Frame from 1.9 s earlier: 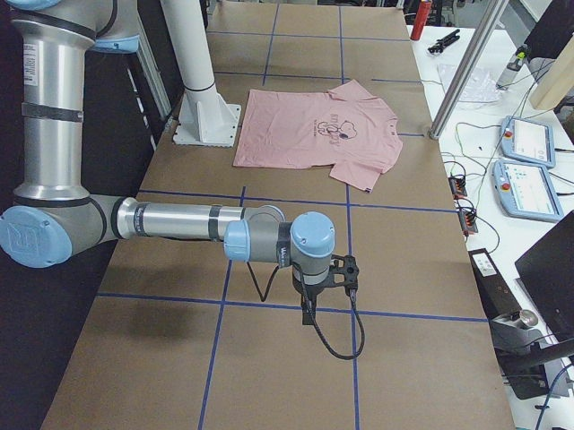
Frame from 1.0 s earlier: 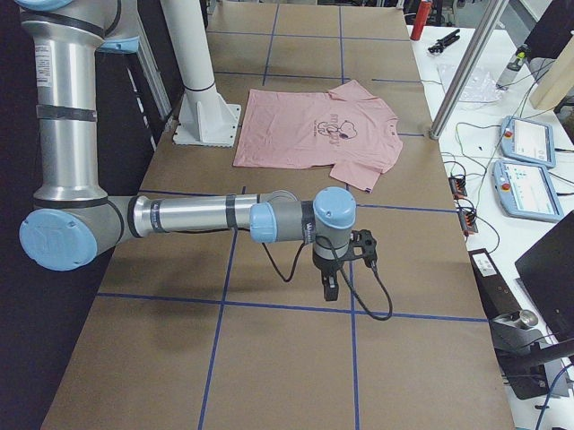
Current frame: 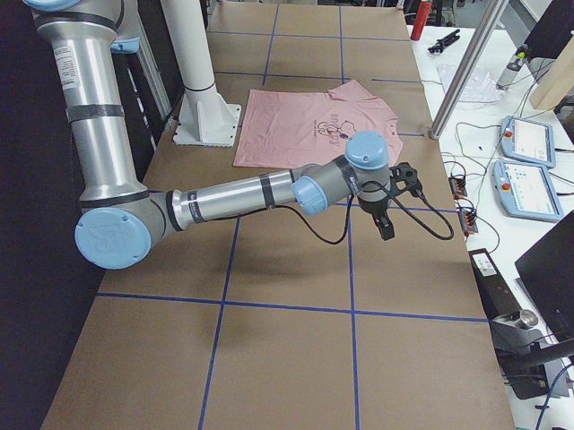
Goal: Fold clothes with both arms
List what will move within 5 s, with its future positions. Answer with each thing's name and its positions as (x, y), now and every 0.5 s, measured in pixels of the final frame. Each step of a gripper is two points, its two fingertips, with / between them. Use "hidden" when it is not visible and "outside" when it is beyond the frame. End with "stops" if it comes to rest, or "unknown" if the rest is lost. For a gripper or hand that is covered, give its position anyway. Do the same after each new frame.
robot's left gripper: outside (373, 3)/(364, 10) (373, 27)/(366, 33) (372, 33)/(366, 39) (371, 35)/(366, 41) stops
robot's right gripper: (372, 209)/(385, 235) (387, 171)/(395, 196) (394, 159)/(398, 180) (385, 165)/(387, 181) (373, 174)/(375, 188) (370, 180)/(372, 193) (368, 182)/(370, 193) (367, 185)/(368, 195) (368, 188)/(369, 192) (369, 180)/(369, 181) (367, 149)/(367, 149)

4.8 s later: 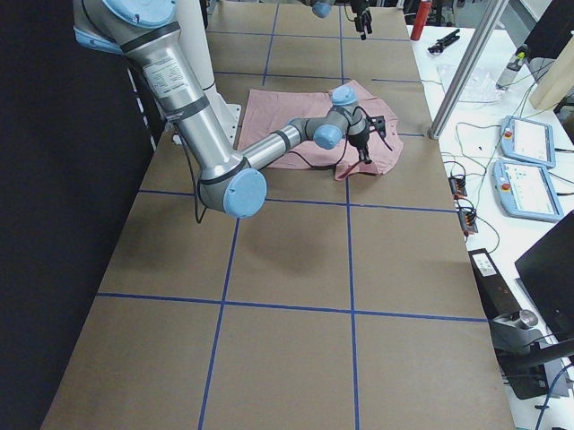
robot's left gripper: (369, 37)/(363, 43) (369, 37)/(363, 43) (369, 37)/(363, 43) (370, 39)/(365, 46) (363, 54)/(362, 61) (362, 67)/(363, 73) (360, 75)/(360, 81) (355, 82)/(354, 88) (354, 85)/(354, 85) (355, 83)/(355, 83) (355, 90)/(355, 91)
robot's right gripper: (368, 163)/(368, 163) (365, 140)/(365, 140) (367, 139)/(367, 139) (369, 120)/(368, 131) (380, 126)/(384, 142) (382, 147)/(389, 167) (382, 147)/(389, 167) (382, 149)/(389, 169) stops

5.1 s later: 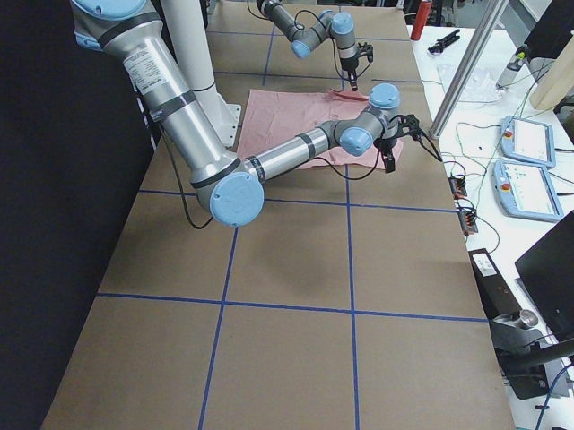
robot's left gripper: (354, 93)/(354, 93) (353, 101)/(354, 103) (343, 84)/(342, 93) (318, 70)/(314, 77) (284, 76)/(282, 83) (261, 84)/(260, 90) (255, 87)/(255, 94) (254, 89)/(253, 95) stops
robot's right gripper: (381, 152)/(388, 172) (381, 152)/(388, 171) (367, 140)/(371, 160) (307, 127)/(306, 145) (264, 134)/(260, 152) (257, 134)/(253, 151) stops

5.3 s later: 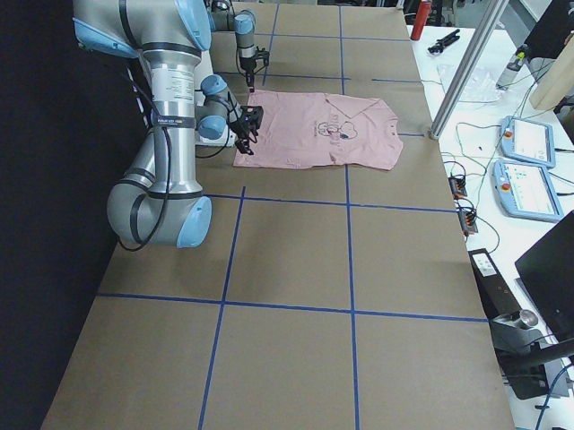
robot's right gripper: (257, 137)/(252, 154) (254, 141)/(249, 157) (250, 153)/(246, 165) (247, 156)/(243, 167) (244, 158)/(241, 167) (243, 160)/(241, 165) (243, 162)/(243, 162) (242, 160)/(240, 167) (240, 161)/(237, 168) stops

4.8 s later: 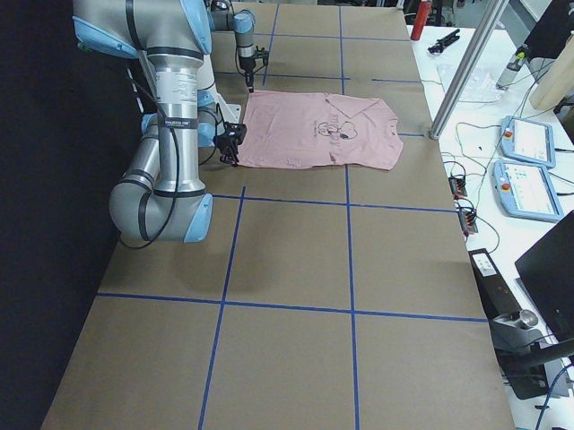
pink t-shirt: (317, 131) (316, 129) (310, 125) (303, 119) (318, 123) (322, 124) (325, 125) stops
robot's left gripper: (251, 94)/(251, 94) (251, 93)/(251, 93) (241, 71)/(241, 71) (251, 42)/(251, 43) (291, 49)/(291, 49) (323, 62)/(323, 62) (350, 78)/(350, 79) (354, 75)/(352, 84) (339, 68)/(336, 77) (306, 82)/(305, 87) (294, 90)/(294, 95)
robot's right gripper: (238, 162)/(236, 168) (238, 162)/(238, 162) (239, 136)/(238, 136) (244, 107)/(244, 107) (286, 109)/(286, 109) (330, 125)/(330, 125) (362, 148)/(362, 148) (375, 152)/(374, 162) (374, 145)/(373, 161) stops

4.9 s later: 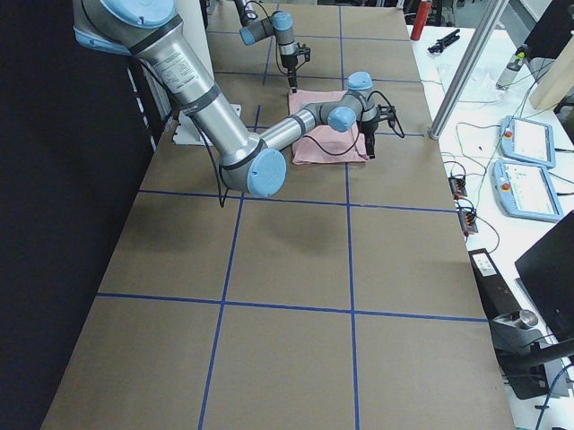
pink t-shirt: (329, 126) (329, 126) (329, 126) (327, 124) (342, 111) (351, 108) (359, 107) (366, 106) stops
robot's left gripper: (295, 89)/(294, 95) (293, 92)/(292, 96) (291, 95)/(290, 96) (303, 87)/(302, 87) (350, 75)/(350, 75) (391, 76)/(391, 76) (394, 67)/(391, 74) (390, 58)/(385, 69) stops
robot's right gripper: (372, 142)/(372, 158) (372, 143)/(372, 159) (372, 144)/(372, 160) (372, 143)/(372, 159) (371, 144)/(371, 160) (371, 144)/(371, 160) (365, 134)/(363, 150) (343, 118)/(338, 132) (328, 116)/(322, 127) (325, 119)/(320, 128) (324, 121)/(319, 129)

